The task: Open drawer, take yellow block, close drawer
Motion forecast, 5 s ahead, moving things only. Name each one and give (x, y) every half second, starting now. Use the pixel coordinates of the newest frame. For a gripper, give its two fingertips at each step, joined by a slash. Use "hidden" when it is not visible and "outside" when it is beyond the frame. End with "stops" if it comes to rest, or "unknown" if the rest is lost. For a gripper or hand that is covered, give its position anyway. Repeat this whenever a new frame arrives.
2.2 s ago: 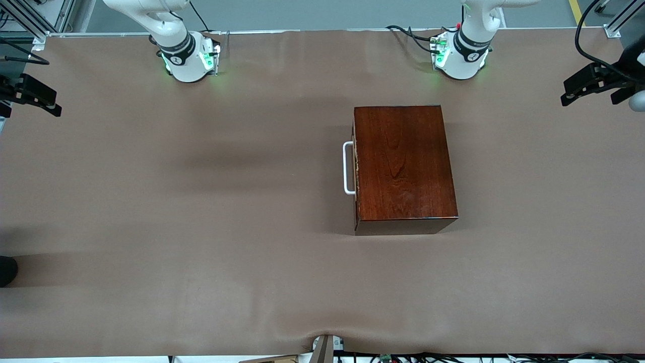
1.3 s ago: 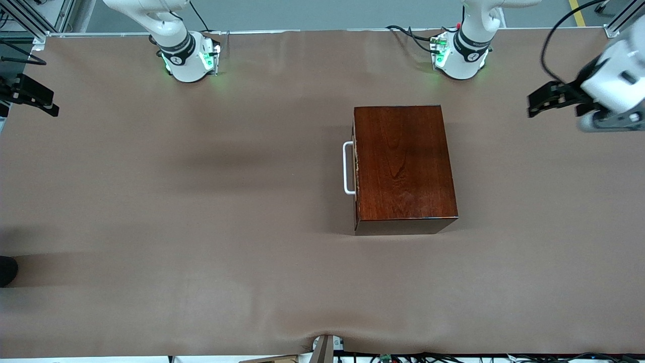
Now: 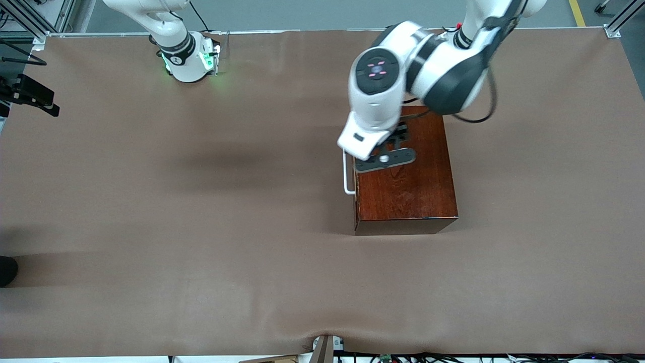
wooden drawer with white handle: (395, 169) (395, 169) (395, 169) (395, 169) (395, 169) (395, 169) (394, 169) (384, 169) (375, 169) (371, 169) (368, 169)
robot's left gripper: (357, 153)/(391, 146) (323, 168)/(354, 160) (318, 171)/(347, 164) (315, 173)/(343, 167) (320, 171)/(347, 167) (322, 173)/(349, 168) (317, 176)/(344, 170) (306, 177)/(333, 170) (298, 177)/(325, 171) (292, 178)/(320, 171) (290, 177)/(318, 171)
robot's right gripper: (10, 113)/(56, 112) (10, 113)/(56, 112) (9, 113)/(56, 112) (9, 113)/(56, 112) (9, 113)/(56, 112) (8, 113)/(55, 112) (7, 113)/(54, 113) (5, 115)/(51, 116) (5, 120)/(51, 120) (4, 125)/(50, 126) outside/(44, 136)

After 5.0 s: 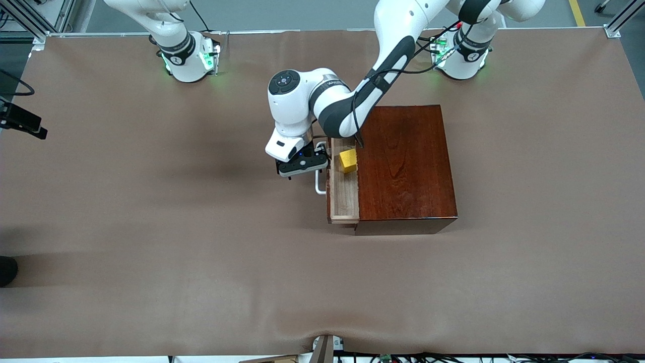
wooden drawer with white handle: (368, 169) (368, 169) (368, 169) (368, 169) (363, 170) (358, 170) (355, 170) (353, 170) stops
yellow block: (349, 160) (349, 160) (349, 160) (349, 160) (342, 161) (336, 161) (332, 161) (330, 162) (326, 163) stops
robot's left gripper: (290, 177)/(318, 171) (290, 178)/(318, 171) (290, 178)/(318, 171) (290, 178)/(318, 171) (290, 179)/(317, 171) (288, 177)/(316, 170) (277, 173)/(305, 171) (277, 173)/(305, 171) (264, 178)/(294, 176) (266, 173)/(297, 171) (311, 185)/(345, 176)
robot's right gripper: outside/(44, 135) (0, 141)/(44, 144) (4, 144)/(48, 147) (5, 146)/(48, 148) (6, 146)/(49, 148) (7, 146)/(50, 148) (7, 147)/(51, 148) (8, 147)/(51, 149) (10, 149)/(53, 150) (12, 149)/(54, 152) (28, 145)/(67, 154)

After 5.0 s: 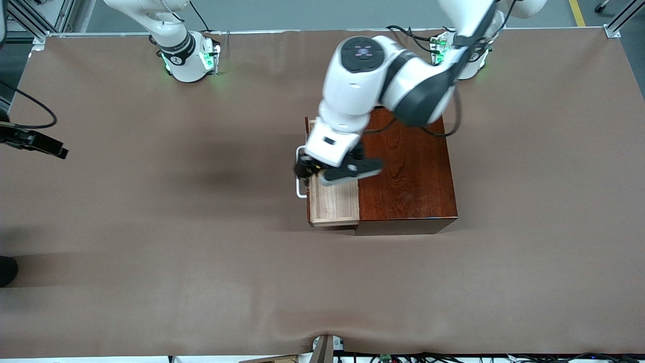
yellow block: (324, 163) (324, 163) (324, 163) (324, 163) (324, 163) (324, 163) (324, 164) (323, 165) (323, 165) (317, 167) (283, 179)
robot's left gripper: (306, 183)/(339, 175) (401, 196)/(437, 187) (498, 177)/(536, 169) (546, 144)/(588, 140) (561, 111)/(606, 109) (557, 113)/(603, 111) (556, 117)/(602, 115) (553, 117)/(599, 116) stops
robot's right gripper: (24, 145)/(64, 154) (84, 140)/(115, 159) (165, 139)/(189, 165) (234, 143)/(248, 173) (285, 152)/(292, 182) (314, 146)/(320, 174) (322, 146)/(329, 173) (322, 149)/(329, 172) (324, 155)/(329, 170) (317, 156)/(322, 173) (281, 170)/(285, 189)

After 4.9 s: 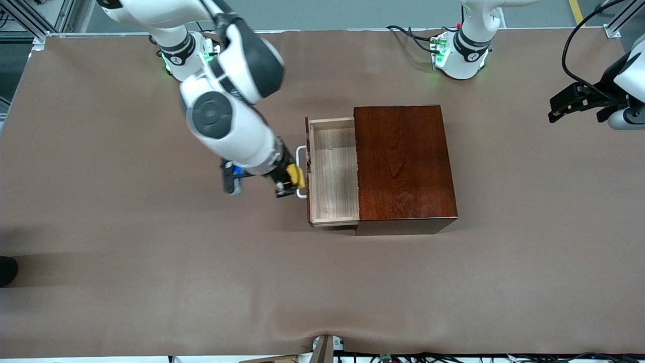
yellow block: (295, 176) (243, 189) (198, 200) (169, 200) (144, 200) (124, 201) (133, 200) stops
robot's right gripper: (291, 167)/(294, 187) (239, 181)/(247, 199) (189, 193)/(201, 207) (155, 195)/(170, 203) (129, 198)/(144, 202) (114, 197)/(129, 200) (124, 196)/(138, 199) (120, 195)/(142, 198) (116, 193)/(142, 195) (98, 186)/(127, 189) (83, 182)/(116, 183)

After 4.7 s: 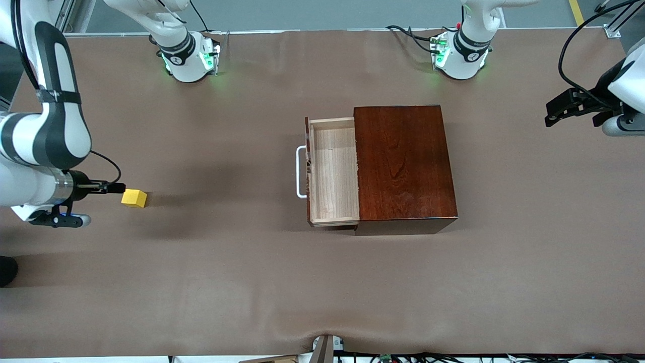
robot's left gripper: (548, 123)/(593, 123) (550, 126)/(594, 126) (545, 130)/(589, 130) (429, 157)/(468, 151) (346, 165)/(376, 148) (303, 171)/(320, 146) (293, 164)/(298, 137) (299, 180)/(296, 153) (301, 183)/(300, 157) (304, 181)/(303, 156) (316, 178)/(314, 152)
robot's right gripper: (91, 186)/(122, 188) (72, 173)/(108, 173) (50, 154)/(91, 153) (19, 122)/(65, 121) (19, 122)/(63, 123) (12, 123)/(57, 125) stops

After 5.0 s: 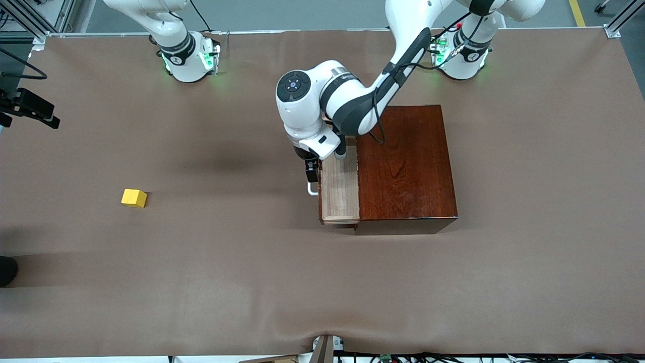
wooden drawer with white handle: (360, 170) (374, 170) (387, 170) (395, 169) stops
robot's left gripper: (315, 178)/(314, 152) (328, 178)/(325, 152) (355, 178)/(350, 151) (353, 176)/(349, 149) (345, 170)/(347, 141) (374, 190)/(382, 159) (406, 197)/(420, 166) (473, 183)/(494, 153) (494, 158)/(523, 137) (515, 138)/(554, 129) (540, 119)/(583, 117)

